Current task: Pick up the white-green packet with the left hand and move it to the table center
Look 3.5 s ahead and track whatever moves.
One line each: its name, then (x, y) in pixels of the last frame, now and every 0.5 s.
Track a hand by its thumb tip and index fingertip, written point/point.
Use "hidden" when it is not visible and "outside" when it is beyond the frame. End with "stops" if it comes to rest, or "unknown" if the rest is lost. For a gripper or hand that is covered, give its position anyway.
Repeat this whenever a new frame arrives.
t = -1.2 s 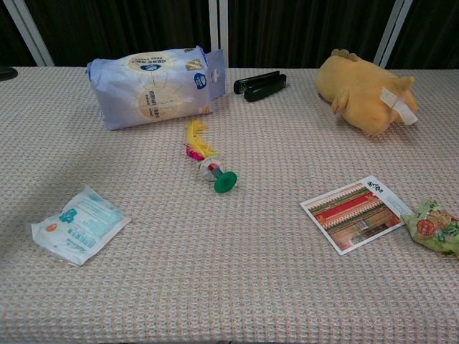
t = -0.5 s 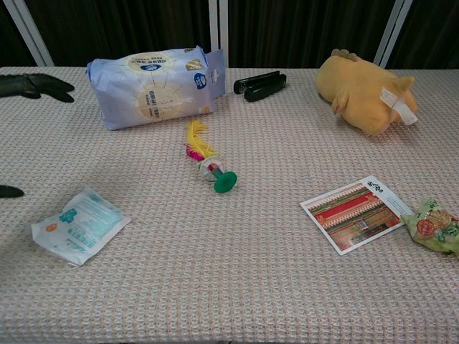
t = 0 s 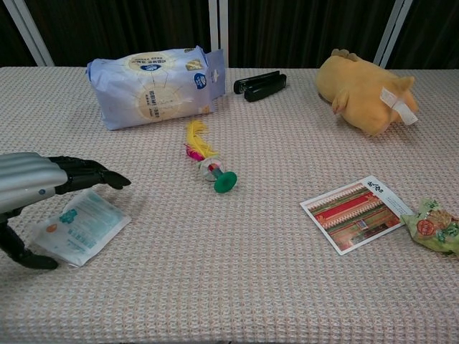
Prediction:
white-green packet: (80, 226) (74, 232) (66, 226) (112, 157) (209, 124) (276, 117) (268, 138) (268, 138)
left robot hand: (58, 265)/(122, 188) (65, 261)/(108, 215) (65, 248)/(88, 212) (120, 180)/(130, 143) (217, 145)/(228, 112) (278, 127)/(301, 94) (208, 126)/(251, 59) (5, 136)/(36, 33)

